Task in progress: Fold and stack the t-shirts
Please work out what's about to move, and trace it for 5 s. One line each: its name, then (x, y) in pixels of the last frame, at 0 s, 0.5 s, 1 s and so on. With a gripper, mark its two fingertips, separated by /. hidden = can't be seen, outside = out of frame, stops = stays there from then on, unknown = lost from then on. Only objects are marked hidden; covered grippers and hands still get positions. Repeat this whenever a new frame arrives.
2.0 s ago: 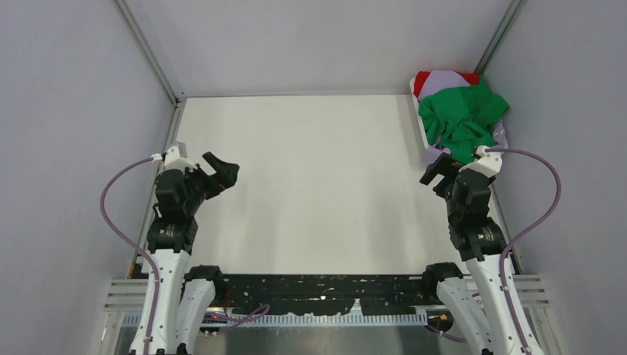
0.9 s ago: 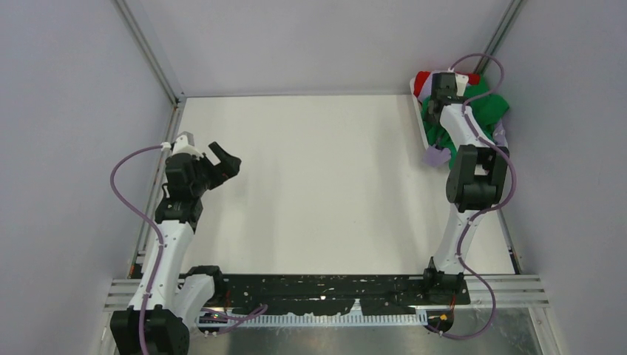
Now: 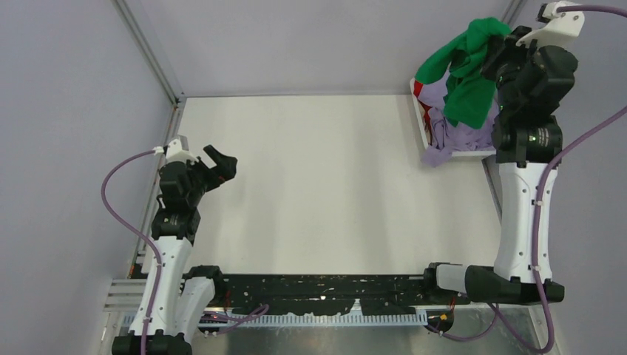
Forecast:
green t-shirt: (466, 71) (345, 105) (324, 179) (319, 195) (319, 195) (318, 192) (329, 188) (337, 189) (340, 190) (343, 190) (348, 182)
robot's left gripper: (210, 169)/(234, 158) (207, 171)/(231, 159) (209, 181)/(233, 167) (225, 201)/(247, 186) (227, 204)/(248, 189) (227, 206)/(248, 190) (236, 212)/(258, 197) (251, 217)/(270, 206) (261, 225)/(281, 220) (278, 229)/(284, 229) (297, 206)/(298, 206)
robot's right gripper: (492, 41)/(494, 42) (356, 67)/(357, 66) (366, 136)/(378, 134) (358, 168)/(385, 161) (310, 242)/(330, 224) (324, 234)/(327, 232) (391, 210)/(392, 210) (410, 194)/(411, 194) (410, 195)/(411, 195) (411, 198)/(412, 198) (416, 187)/(417, 187)

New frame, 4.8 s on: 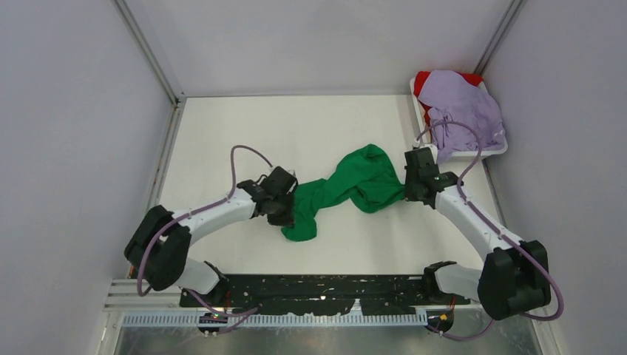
green t-shirt: (345, 188) (356, 167) (314, 162) (300, 187) (291, 190) (292, 175) (294, 174) (295, 174) (295, 174) (295, 172) (307, 154)
robot's left gripper: (291, 225)/(292, 225) (282, 146)/(283, 146) (194, 104)/(195, 104) (142, 99)/(143, 99) (228, 104)/(229, 104) (259, 86)/(262, 85) (253, 129)/(278, 120) (258, 239)/(286, 241) (261, 255)/(284, 258) (278, 251)/(278, 251) (245, 160)/(246, 160)
robot's right gripper: (413, 194)/(414, 194) (433, 147)/(435, 147) (486, 117)/(489, 116) (478, 120)/(481, 119) (390, 168)/(391, 168) (381, 184)/(382, 184) (385, 188)/(386, 188) (385, 194)/(386, 194) (383, 195)/(384, 195) (386, 195)/(387, 195) (392, 152)/(393, 152)

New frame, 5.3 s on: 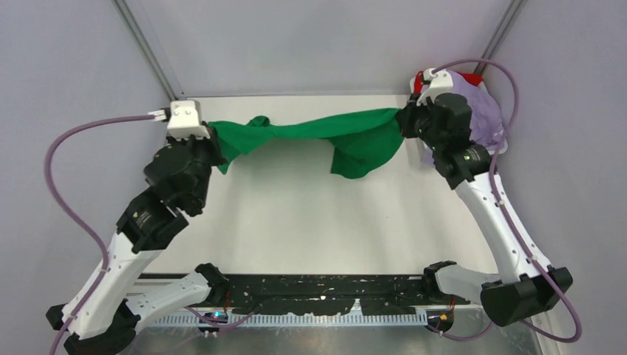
green t-shirt: (318, 138) (269, 148) (304, 191) (321, 201) (322, 206) (322, 207) (322, 207) (322, 206) (321, 204) (321, 204) (316, 189)
robot's left gripper: (213, 126)/(214, 126) (108, 86)/(110, 86) (116, 65)/(118, 65) (250, 96)/(253, 96) (253, 133)/(278, 128) (279, 139)/(299, 128) (277, 144)/(296, 131) (296, 120)/(308, 102) (291, 122)/(310, 108) (260, 191)/(285, 183) (257, 169)/(279, 157)
robot's right gripper: (398, 114)/(400, 114) (435, 88)/(437, 87) (446, 100)/(448, 99) (391, 126)/(394, 126) (373, 131)/(399, 130) (364, 147)/(390, 148) (368, 157)/(394, 157) (371, 157)/(396, 157) (372, 153)/(398, 154) (376, 190)/(401, 193) (370, 177)/(395, 182)

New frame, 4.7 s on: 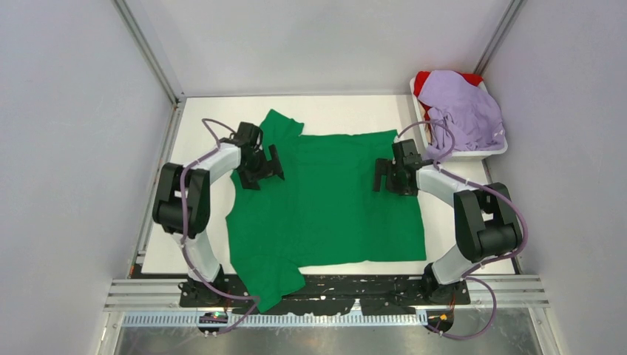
green t-shirt: (321, 204) (310, 174) (308, 168) (308, 168) (308, 168) (308, 168) (308, 168) (308, 168) (308, 171) (309, 174) (313, 168)
robot's left gripper: (259, 187)/(283, 177) (258, 152)/(278, 137) (253, 149)/(273, 134) (237, 214)/(263, 202) (233, 253)/(254, 245) (247, 247)/(250, 246) (248, 245)/(249, 245) (250, 247)/(251, 247) (250, 251)/(250, 251) (258, 255)/(259, 254) (274, 212)/(275, 212)
robot's right gripper: (375, 189)/(400, 193) (365, 164)/(388, 170) (367, 152)/(391, 159) (376, 180)/(401, 188) (380, 186)/(405, 194) (384, 191)/(409, 198) (387, 204)/(412, 213) (388, 218)/(404, 223) (393, 219)/(395, 219) (394, 229)/(395, 230) (388, 206)/(389, 206)

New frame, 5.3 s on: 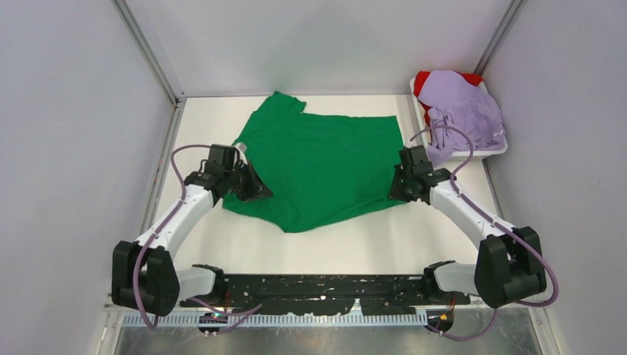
green t-shirt: (315, 165) (315, 157) (315, 154) (315, 153) (315, 153) (314, 170) (312, 187) (309, 199) (308, 206) stops
robot's left gripper: (270, 193)/(271, 193) (262, 159)/(263, 159) (260, 143)/(262, 142) (248, 145)/(266, 130) (261, 169)/(278, 154) (258, 205)/(276, 190) (254, 223)/(273, 208) (249, 240)/(269, 224) (242, 245)/(263, 230) (241, 162)/(263, 147) (254, 123)/(272, 109)
robot's right gripper: (391, 196)/(392, 196) (395, 180)/(397, 180) (395, 166)/(397, 168) (383, 154)/(406, 164) (364, 173)/(387, 180) (370, 193)/(393, 199) (370, 207)/(394, 212) (376, 228)/(400, 235) (379, 226)/(403, 233) (369, 184)/(392, 191) (370, 182)/(395, 189)

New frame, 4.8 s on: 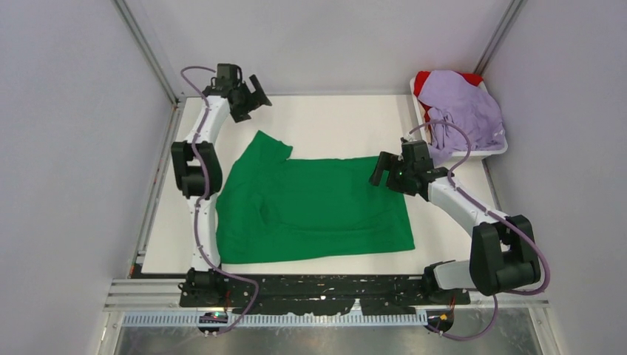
robot's left gripper: (251, 117)/(270, 104) (260, 129)/(274, 113) (260, 139)/(274, 130) (265, 142)/(266, 141) (267, 144)/(268, 144) (254, 149)/(267, 144) (261, 151)/(267, 149) (264, 150)/(264, 150) (260, 150)/(261, 150) (267, 168)/(268, 168) (265, 149)/(270, 147)
robot's right gripper: (370, 181)/(394, 188) (371, 182)/(395, 189) (373, 184)/(397, 192) (375, 181)/(399, 189) (371, 156)/(396, 162) stops

